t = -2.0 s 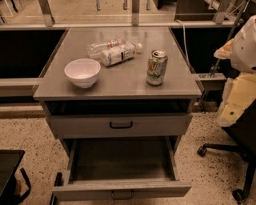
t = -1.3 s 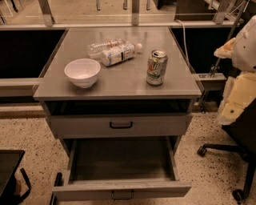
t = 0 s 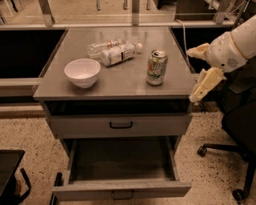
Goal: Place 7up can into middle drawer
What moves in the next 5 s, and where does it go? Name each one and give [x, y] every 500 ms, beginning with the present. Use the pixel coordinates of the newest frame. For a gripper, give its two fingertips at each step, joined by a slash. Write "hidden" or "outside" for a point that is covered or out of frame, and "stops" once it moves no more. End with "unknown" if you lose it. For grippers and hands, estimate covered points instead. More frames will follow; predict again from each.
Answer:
robot gripper with yellow fingers: [188, 52]/[192, 100] [187, 52]/[188, 99] [187, 53]/[185, 98] [177, 46]/[175, 89] [167, 39]/[165, 80] [172, 33]/[169, 74] [169, 34]/[167, 75] [163, 39]/[162, 79] [156, 41]/[157, 80] [150, 44]/[151, 82] [148, 46]/[148, 79]

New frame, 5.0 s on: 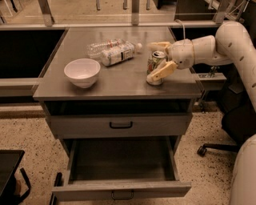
green and silver 7up can: [156, 68] [155, 68] [155, 68] [155, 70] [165, 78] [175, 93] [175, 121] [169, 130] [167, 126] [167, 127] [160, 143]
robot gripper with yellow fingers: [148, 46]/[148, 79] [146, 49]/[147, 76] [145, 51]/[146, 74] [146, 55]/[146, 74] [155, 61]/[155, 83] [163, 75]/[162, 101] [164, 103]/[162, 132] [159, 116]/[155, 141] [160, 113]/[154, 135] [159, 115]/[154, 137] [153, 131]/[147, 152]

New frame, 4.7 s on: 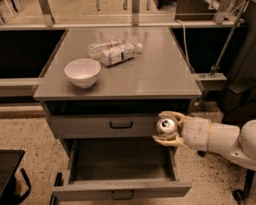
green and silver 7up can: [166, 128] [157, 151] [145, 169] [139, 172] [135, 168] [133, 162] [130, 156] [130, 156] [128, 158] [126, 160] [124, 160]
robot gripper with yellow fingers: [159, 115]/[154, 137] [150, 138]/[144, 160] [139, 156]/[132, 177] [134, 159]/[127, 179] [131, 156]/[123, 176] [129, 150]/[122, 169] [127, 144]/[120, 162] [127, 144]/[120, 162] [125, 147]/[119, 164] [123, 149]/[118, 166] [121, 151]/[116, 167]

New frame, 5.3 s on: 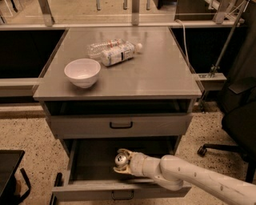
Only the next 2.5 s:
robot gripper with yellow fingers: [118, 151]/[114, 168] [114, 152]/[112, 169] [114, 153]/[111, 170] [113, 153]/[111, 170] [113, 153]/[111, 170] [114, 151]/[111, 170]

